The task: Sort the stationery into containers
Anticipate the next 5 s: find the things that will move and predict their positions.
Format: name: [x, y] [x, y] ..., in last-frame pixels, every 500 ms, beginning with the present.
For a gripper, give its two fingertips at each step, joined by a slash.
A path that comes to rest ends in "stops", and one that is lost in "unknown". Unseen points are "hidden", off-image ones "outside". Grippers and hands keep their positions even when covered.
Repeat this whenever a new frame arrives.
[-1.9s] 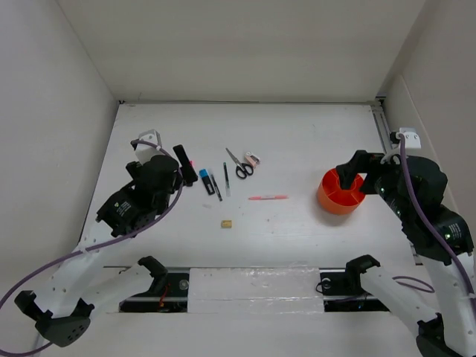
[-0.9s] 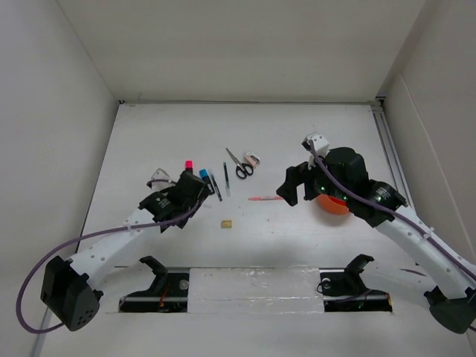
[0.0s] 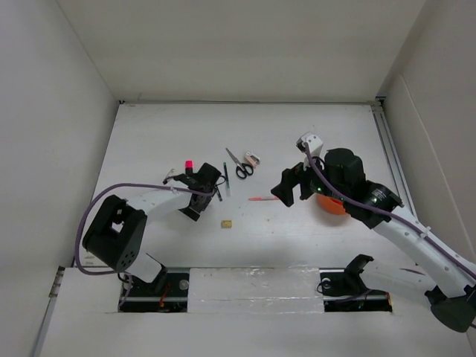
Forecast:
robot's left gripper: [198, 211]/[208, 196] [202, 207]/[208, 200] [204, 207]/[210, 200] [206, 207]/[209, 203] [207, 207]/[207, 206] [199, 204]/[199, 203] [183, 171]/[184, 170] [183, 179]/[184, 179] stops
robot's right gripper: [271, 190]/[290, 175] [276, 189]/[295, 174] [279, 188]/[298, 173] [279, 188]/[299, 172] [284, 187]/[303, 172] [269, 190]/[290, 178] [259, 204]/[275, 188] [259, 204]/[271, 187] [263, 205]/[275, 191] [265, 202]/[272, 194] [267, 199]/[267, 199]

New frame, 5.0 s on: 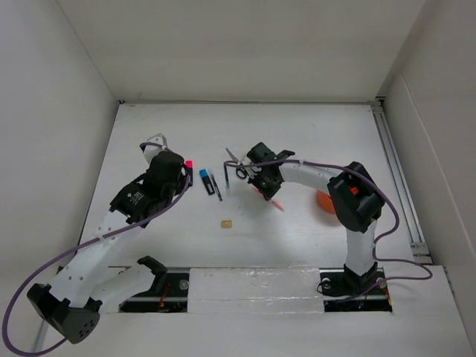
slim pink pen: [269, 199] [267, 194] [254, 194] [245, 192] [240, 193] [237, 195] [237, 193] [237, 190] [238, 187] [237, 186] [238, 183]
clear pen cap: hidden hidden [214, 135] [232, 148] [234, 151] [233, 150] [232, 150] [232, 151] [234, 152] stops
robot's left gripper: [183, 177]/[184, 177] [202, 162]/[203, 162] [212, 133]/[213, 133] [235, 149]/[236, 149] [234, 150]/[235, 151] [233, 149]/[234, 149] [233, 149]/[233, 150] [233, 150]/[233, 150] [235, 152]/[235, 152] stops
robot's right gripper: [267, 199]/[267, 199] [268, 197]/[268, 197] [254, 187]/[254, 187] [243, 191]/[243, 191] [239, 190]/[239, 190] [235, 195]/[235, 195] [236, 192]/[236, 192] [237, 188]/[237, 188] [237, 186]/[237, 186] [236, 184]/[236, 184] [237, 181]/[237, 181]

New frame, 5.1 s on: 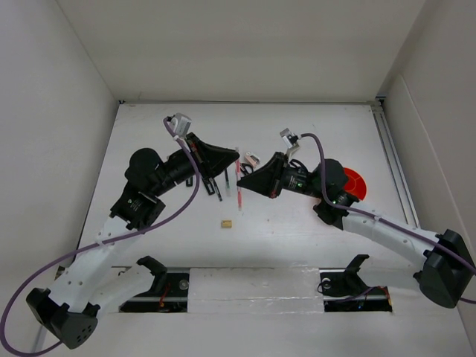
slim pink pen: [239, 182] [240, 181] [242, 180] [247, 181] [244, 179] [246, 178] [247, 176] [245, 174] [248, 173] [254, 165] [269, 137]
clear pen cap: [237, 152] [240, 151] [244, 149] [248, 152] [246, 150] [245, 148] [248, 147] [248, 144] [251, 143] [256, 136] [280, 105]
robot's left gripper: [237, 151]/[238, 152] [239, 150]/[240, 151] [244, 148]/[245, 149] [248, 152]/[248, 153] [244, 149]/[244, 150] [245, 147]/[245, 148] [248, 146]/[249, 146] [249, 145]/[250, 146] [250, 144]/[251, 145] [251, 143]/[252, 143] [252, 163]/[252, 164]
robot's right gripper: [238, 180]/[238, 180] [240, 179]/[240, 179] [241, 178]/[241, 178] [246, 179]/[246, 179] [244, 178]/[244, 178] [245, 176]/[245, 176] [246, 173]/[246, 173] [244, 172]/[244, 172] [249, 168]/[249, 168] [252, 166]/[252, 166] [274, 133]/[274, 133]

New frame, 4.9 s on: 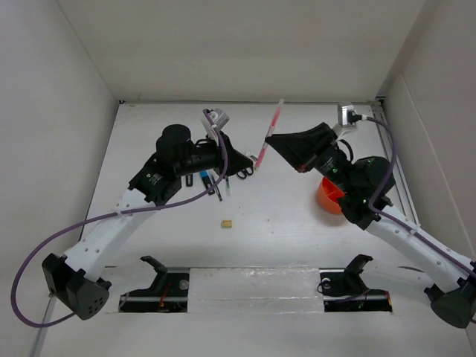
slim pink pen: [269, 138] [270, 135] [315, 139] [349, 144] [360, 157] [360, 165] [356, 170] [354, 171] hidden hidden hidden
clear pen cap: [280, 106] [282, 103] [327, 115] [363, 126] [375, 140] [376, 149] [374, 153] hidden hidden hidden hidden
robot's left gripper: [252, 160]/[252, 161] [237, 154]/[246, 158] [202, 152]/[230, 153] [195, 157]/[223, 157] stops
robot's right gripper: [268, 136]/[268, 136] [271, 131]/[271, 131] [309, 130]/[309, 130] [356, 142]/[356, 142] [363, 158]/[363, 158] [361, 165]/[361, 165] [359, 170]/[359, 170] [358, 174]/[358, 174] [357, 176]/[357, 176] [355, 175]/[360, 178] [342, 167]/[352, 172]

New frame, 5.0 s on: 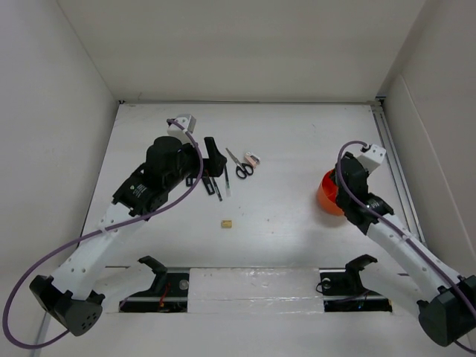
green pen with clear cap: [227, 179] [227, 179] [227, 179] [227, 179] [228, 179] [231, 178] [250, 164] [280, 140] [346, 141] [360, 147] [357, 156]
robot's left gripper: [198, 157]/[225, 158] [182, 163]/[210, 156] [137, 168]/[160, 150] [135, 168]/[158, 149] [137, 167]/[160, 148] [137, 166]/[161, 148] [137, 165]/[160, 147] [141, 159]/[165, 142] [151, 156]/[176, 142] [160, 152]/[185, 140] [163, 150]/[187, 140]
robot's right gripper: [340, 164]/[351, 170] [296, 145]/[322, 151] [224, 149]/[240, 147] [220, 173]/[232, 170] [223, 177]/[232, 174] [228, 173]/[233, 172] [230, 174]/[230, 174] [278, 133]/[278, 133] [350, 132]/[350, 132] [364, 140]/[364, 140] [360, 149]/[360, 149]

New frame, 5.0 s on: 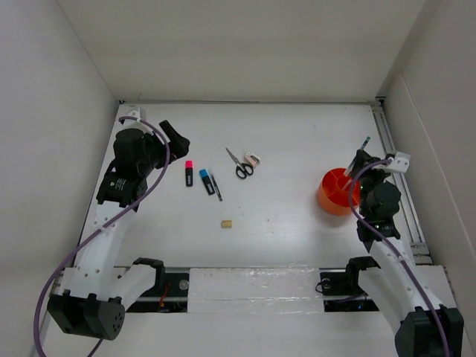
green pen with clear cap: [357, 156] [356, 161] [352, 166] [353, 167] hidden hidden [348, 184] [348, 184] [348, 184] [348, 184] hidden
dark blue pen: [216, 185] [216, 185] [216, 185] [216, 185] [216, 185] [216, 185] [216, 185] [216, 185] [216, 185] [218, 186] [231, 188]
blue-capped black highlighter: [207, 182] [207, 182] [207, 182] [207, 182] [207, 182] [207, 182] [207, 182] [207, 182] [200, 186] [197, 189] [197, 189]
robot's left gripper: [163, 150]/[187, 140] [164, 150]/[188, 140] [166, 152]/[190, 142] [167, 152]/[191, 142] [167, 152]/[191, 142] [149, 163]/[173, 147] [133, 172]/[154, 151] [137, 170]/[159, 150] [139, 169]/[162, 150] stops
robot's right gripper: [360, 149]/[360, 149] [359, 156]/[359, 156] [355, 158]/[355, 158] [355, 161]/[357, 162] [346, 159]/[359, 163] [281, 125]/[308, 123] [213, 156]/[221, 153] [208, 173]/[216, 170] [211, 177]/[216, 175] [214, 177]/[216, 176] [235, 173]/[235, 173]

